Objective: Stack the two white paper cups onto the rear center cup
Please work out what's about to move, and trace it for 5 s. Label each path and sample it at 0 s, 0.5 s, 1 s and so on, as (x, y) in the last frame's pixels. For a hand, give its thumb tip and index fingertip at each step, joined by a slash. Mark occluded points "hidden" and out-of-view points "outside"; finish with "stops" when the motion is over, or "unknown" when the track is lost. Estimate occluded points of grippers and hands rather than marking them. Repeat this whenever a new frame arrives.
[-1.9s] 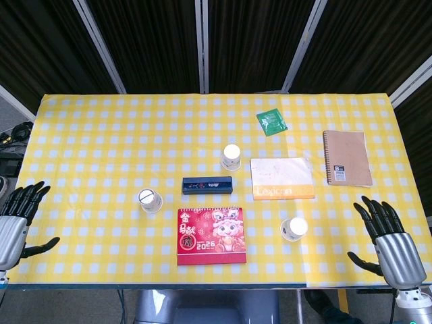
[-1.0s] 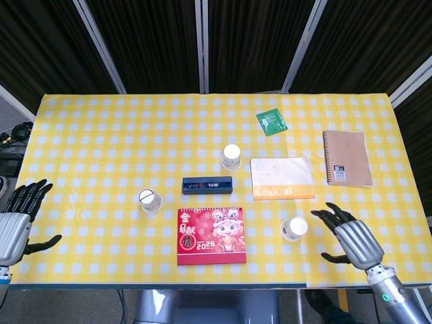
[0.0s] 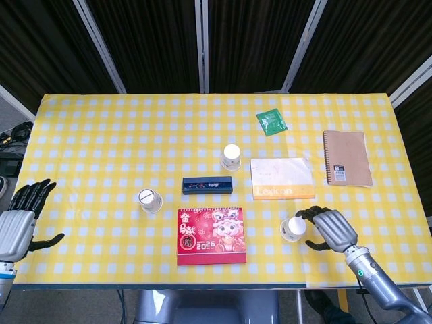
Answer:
white paper cup: (293, 229) (290, 229) (284, 204) (267, 154) (245, 149) (239, 150) (234, 149) (232, 155) stops
left robot hand: (64, 234)/(56, 183) (64, 234)/(57, 182) (65, 232)/(57, 181) (62, 228)/(53, 178) (60, 227)/(51, 177) (59, 226)/(49, 176) (57, 225)/(47, 175) (58, 225)/(47, 175) (59, 225)/(49, 175) (91, 218)/(98, 171) (119, 213)/(136, 175)
right robot hand: (306, 242)/(296, 215) (298, 236)/(292, 216) (293, 211)/(286, 191) (273, 159)/(271, 140) (251, 154)/(248, 134) (245, 155)/(241, 135) (240, 153)/(236, 134) (245, 156)/(236, 118) (271, 164)/(261, 117) (310, 207)/(307, 160) (335, 233)/(336, 184)

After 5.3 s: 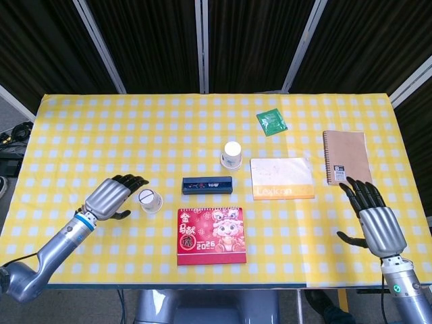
white paper cup with black line: (151, 201) (151, 201) (149, 200) (176, 166) (217, 139) (232, 145) (233, 149) (233, 151) stops
left robot hand: (130, 212)/(149, 182) (143, 207)/(158, 188) (142, 205)/(153, 190) (169, 172)/(179, 155) (211, 145)/(224, 128) (228, 149)/(240, 134) (230, 153)/(242, 137) (230, 153)/(247, 128) (207, 150)/(229, 106) (151, 165)/(161, 116) (86, 210)/(84, 160)
right robot hand: (337, 233)/(340, 184) (335, 231)/(337, 183) (337, 229)/(340, 181) (342, 225)/(347, 176) (351, 218)/(361, 169) (356, 215)/(368, 167) (358, 214)/(371, 166) (359, 214)/(373, 165) (358, 215)/(371, 166) (355, 219)/(366, 170) (352, 224)/(359, 175)

